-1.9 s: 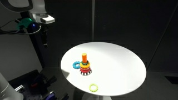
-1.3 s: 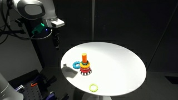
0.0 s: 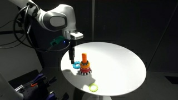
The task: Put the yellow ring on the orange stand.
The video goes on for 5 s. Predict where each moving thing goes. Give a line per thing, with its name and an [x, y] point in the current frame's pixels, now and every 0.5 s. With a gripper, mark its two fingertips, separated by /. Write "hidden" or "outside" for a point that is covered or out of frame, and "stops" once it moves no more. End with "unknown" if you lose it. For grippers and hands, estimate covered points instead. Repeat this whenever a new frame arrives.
gripper: [72, 64]/[73, 58] [81, 68]/[79, 61] [88, 71]/[84, 64] [91, 71]/[86, 64] [90, 72]/[86, 65] [93, 76]/[88, 69] [95, 80]/[88, 73] [96, 85]/[88, 78] [96, 88]/[89, 80] [97, 89]/[90, 81] [97, 90]/[90, 82]

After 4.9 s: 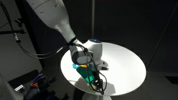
yellow-green ring: [93, 88] [93, 88] [94, 88] [94, 88] [94, 84] [95, 79] [96, 75] [94, 66] [94, 59] [92, 53] [89, 50]
gripper: [97, 90]/[90, 82] [97, 90]/[90, 82] [97, 91]/[90, 83] [97, 91]/[90, 84] [97, 90]/[91, 84] [99, 86]/[93, 80] [100, 78]/[94, 73] [98, 69]/[92, 65] [98, 62]/[91, 58] [96, 55]/[90, 52] [92, 53]/[86, 49]

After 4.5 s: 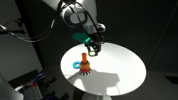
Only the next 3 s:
yellow-green ring: [92, 54] [89, 50] [87, 51] [85, 51] [84, 53] [84, 54] [84, 59]
gripper: [96, 56]/[90, 52] [92, 53]/[86, 49] [90, 53]/[84, 50] [88, 54]/[82, 50] [87, 56]/[81, 52] [87, 57]/[81, 53] [87, 57]/[82, 54]

